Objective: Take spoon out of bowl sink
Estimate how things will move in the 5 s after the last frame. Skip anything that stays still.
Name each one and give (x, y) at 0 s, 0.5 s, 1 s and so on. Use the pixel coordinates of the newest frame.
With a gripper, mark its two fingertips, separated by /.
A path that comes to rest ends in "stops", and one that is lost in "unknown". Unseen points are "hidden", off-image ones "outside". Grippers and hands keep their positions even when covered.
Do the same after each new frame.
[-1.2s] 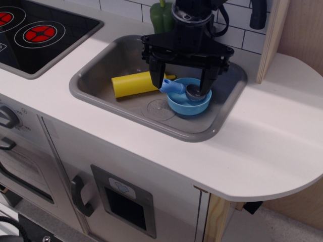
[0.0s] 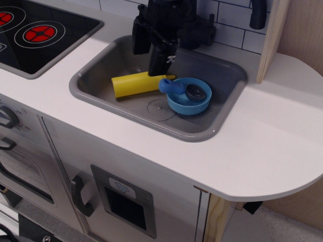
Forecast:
gray spoon with blue handle: (183, 89) (183, 89) (183, 89) (183, 89) (185, 90) (188, 82) (173, 65) (153, 78) (141, 90) (142, 97) (142, 104)
black robot gripper: (140, 53)/(157, 75) (144, 62)/(158, 83) (148, 71)/(158, 91) (152, 76)/(160, 94) (158, 84)/(162, 93) (159, 77)/(163, 86) (143, 60)/(147, 69) (123, 72)/(125, 81) (111, 82)/(113, 91) (113, 90)/(115, 99) (114, 98)/(117, 106)

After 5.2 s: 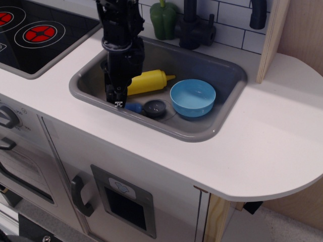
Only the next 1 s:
black robot gripper: (115, 101)/(118, 109) (111, 83)/(115, 98) (108, 72)/(113, 92)

